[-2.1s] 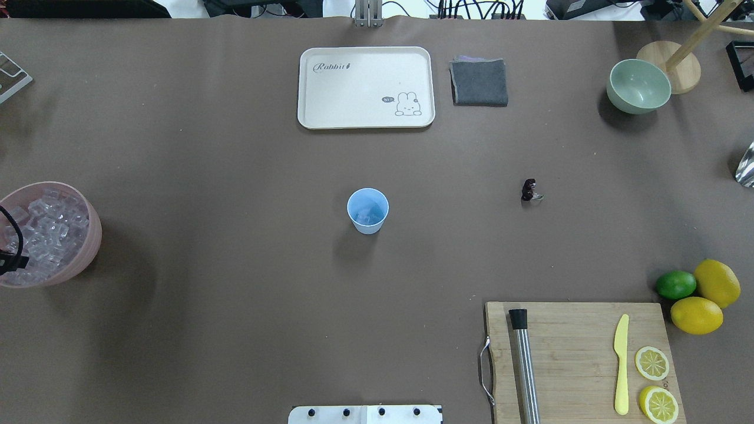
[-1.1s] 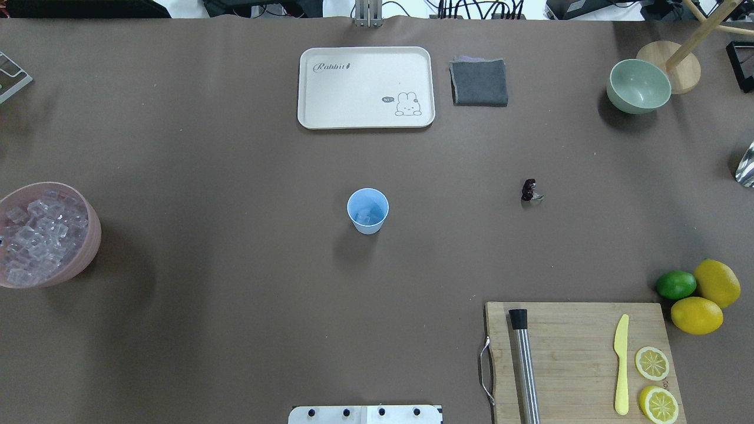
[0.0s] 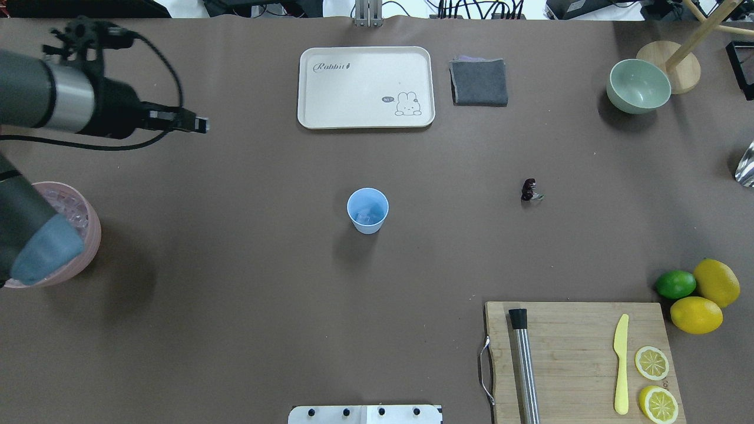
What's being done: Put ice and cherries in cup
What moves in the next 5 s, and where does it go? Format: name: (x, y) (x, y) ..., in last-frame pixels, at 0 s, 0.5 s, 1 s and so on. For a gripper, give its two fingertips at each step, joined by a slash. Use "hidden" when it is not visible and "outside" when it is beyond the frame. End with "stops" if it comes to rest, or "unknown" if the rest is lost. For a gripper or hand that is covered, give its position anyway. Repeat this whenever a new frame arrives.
clear ice cube: (203, 124) (360, 158) (389, 184) (383, 204) (378, 209) (379, 211) (363, 216) stops
robot's left gripper: (262, 129)/(275, 130) (356, 155)/(370, 157) (372, 183)/(386, 185) (363, 196)/(376, 198) (355, 201)/(369, 203) (359, 203)/(372, 205) (358, 203)/(389, 207) (335, 174)/(381, 179) (279, 123)/(327, 128) (216, 93)/(265, 100) (192, 83)/(240, 91)
robot's right gripper: outside outside outside (753, 92)/outside (753, 89)/outside (752, 88)/outside outside (735, 88)/outside (645, 106)/(693, 99) (569, 148)/(613, 140) (535, 175)/(574, 165)

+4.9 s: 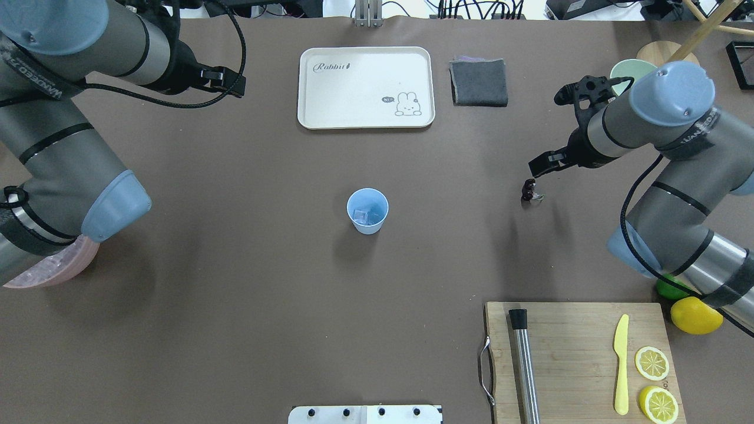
dark red cherries: (530, 191) (530, 191) (530, 191) (530, 191) (528, 192) (526, 178) (513, 165) (467, 160) (412, 189) (385, 208) (371, 213)
robot's left gripper: (193, 84)/(241, 91) (191, 83)/(240, 91) (193, 82)/(241, 90) (194, 82)/(242, 90) (196, 83)/(244, 91) (197, 83)/(245, 91) (196, 83)/(245, 91) (192, 83)/(240, 91) (184, 89)/(232, 96) (179, 92)/(227, 99) (177, 94)/(225, 101)
robot's right gripper: (541, 171)/(582, 161) (521, 176)/(559, 169) (517, 181)/(554, 176) (516, 186)/(550, 182) (529, 186)/(534, 185) (529, 177)/(534, 176) (515, 153)/(519, 153) (467, 148)/(471, 148) (408, 181)/(413, 181) (378, 202)/(383, 201) (368, 202)/(372, 201)

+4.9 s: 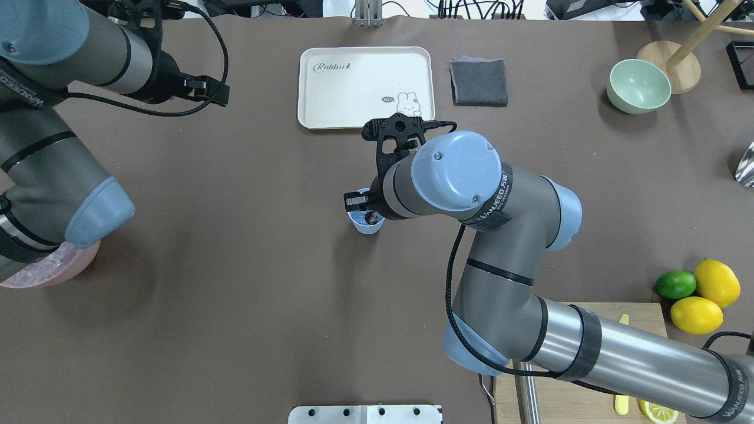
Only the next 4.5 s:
robot's left gripper: (177, 93)/(225, 100) (176, 95)/(224, 102) (177, 95)/(225, 102) (178, 96)/(225, 103) (172, 88)/(221, 95) (144, 73)/(193, 81) (44, 61)/(97, 73) outside outside outside
robot's right gripper: (370, 203)/(374, 202) (366, 200)/(370, 199) (367, 195)/(371, 195) (358, 193)/(378, 191) (363, 171)/(412, 169) (449, 130)/(501, 126) (595, 105)/(648, 95) outside outside outside

